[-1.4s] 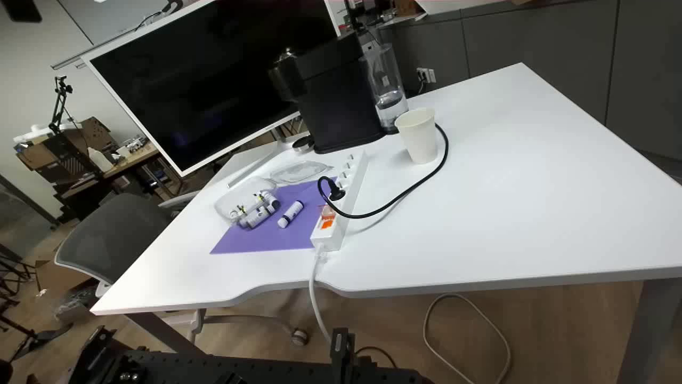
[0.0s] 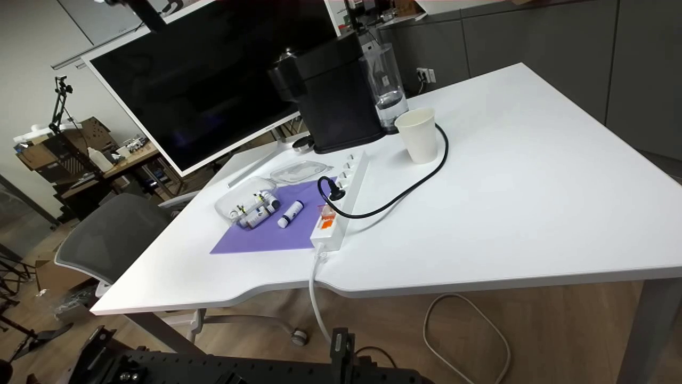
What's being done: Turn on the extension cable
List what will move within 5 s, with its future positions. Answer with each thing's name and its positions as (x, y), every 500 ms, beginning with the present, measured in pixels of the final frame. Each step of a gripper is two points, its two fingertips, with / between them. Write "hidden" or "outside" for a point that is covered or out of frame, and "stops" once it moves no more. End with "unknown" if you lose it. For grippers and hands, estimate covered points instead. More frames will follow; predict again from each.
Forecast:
gripper: outside/(164, 27) (243, 74)/(207, 106) (259, 120)/(221, 149) (270, 141)/(230, 162) (302, 180)/(275, 190) (314, 203)/(309, 205) (315, 215)/(314, 215) (313, 218)/(312, 218) (319, 220)/(319, 220) (324, 223)/(324, 223) (329, 222)/(328, 222)

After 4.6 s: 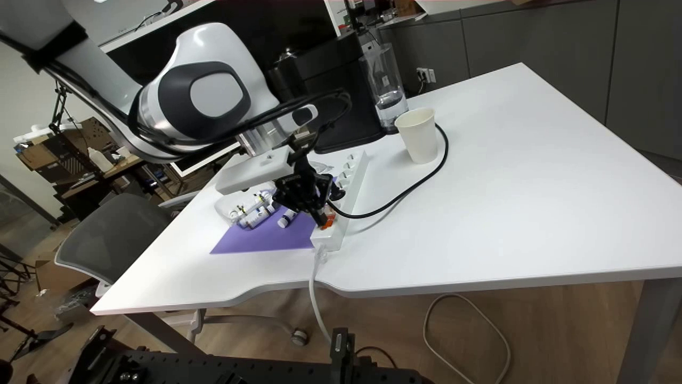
gripper: (325, 222)/(325, 222) (329, 222)/(329, 222) (330, 223)/(330, 223) (330, 223)/(329, 223) (330, 222)/(329, 222) (330, 222)/(329, 222) (331, 223)/(330, 223) (332, 224)/(331, 224) (322, 220)/(322, 220) (313, 192)/(290, 199) (301, 127)/(263, 156)

